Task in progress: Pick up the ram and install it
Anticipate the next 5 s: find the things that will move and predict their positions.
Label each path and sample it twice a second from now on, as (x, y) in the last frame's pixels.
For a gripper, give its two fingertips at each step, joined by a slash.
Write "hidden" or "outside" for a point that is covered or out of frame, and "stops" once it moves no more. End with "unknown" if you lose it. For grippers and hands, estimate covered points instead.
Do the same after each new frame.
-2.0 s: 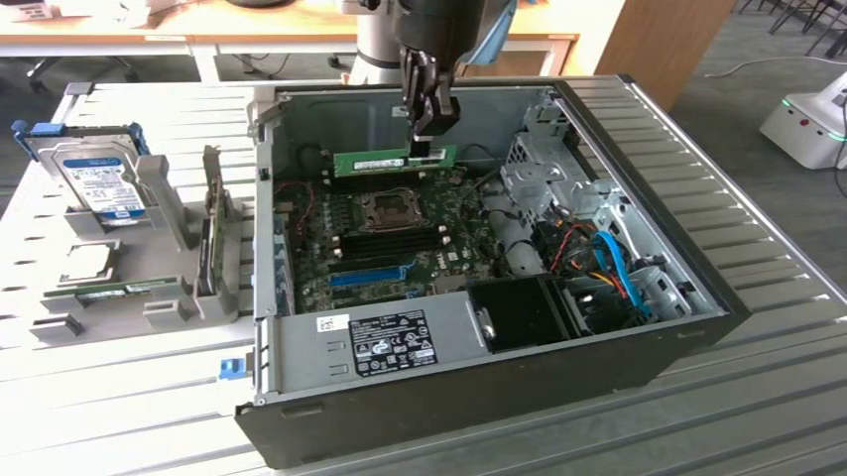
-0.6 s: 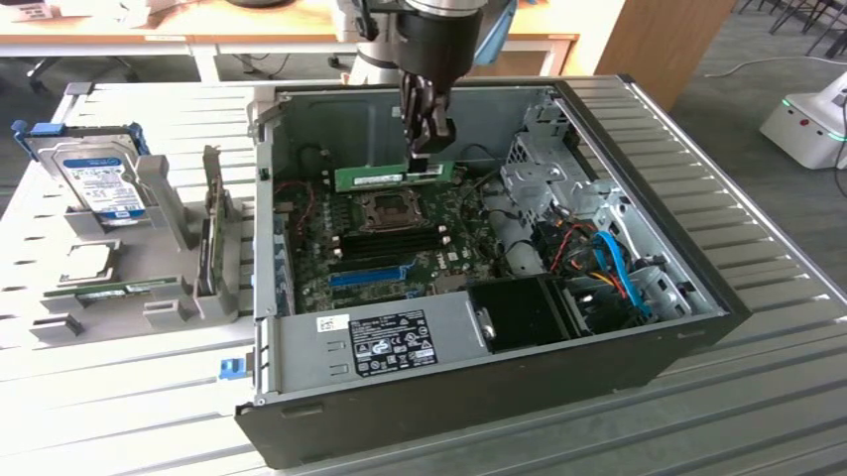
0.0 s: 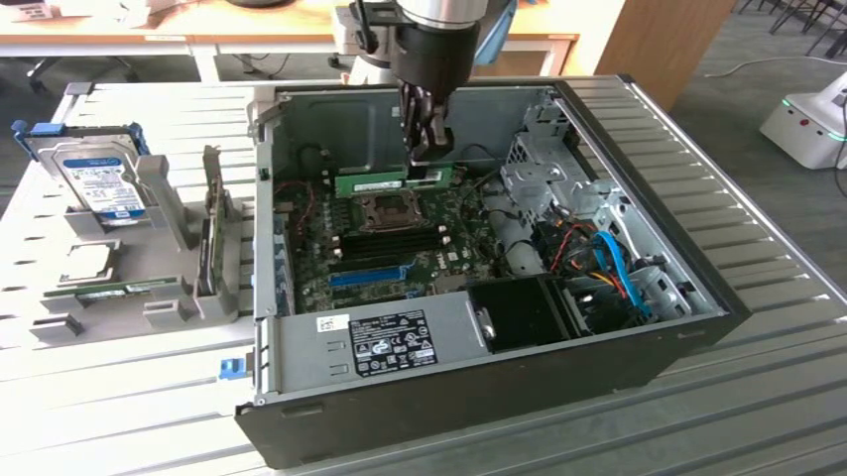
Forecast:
green RAM stick: (393, 181) (393, 187) (393, 192) (392, 196) (392, 199) (392, 202) (392, 206) (391, 210) (390, 214) stops
black robot gripper: (417, 178)/(417, 173) (417, 183)/(416, 178) (416, 188)/(416, 182) (416, 192)/(416, 186) (415, 195)/(415, 190) (415, 199)/(415, 194) (414, 203)/(414, 198) (414, 207)/(413, 202) (413, 210)/(413, 205) stops

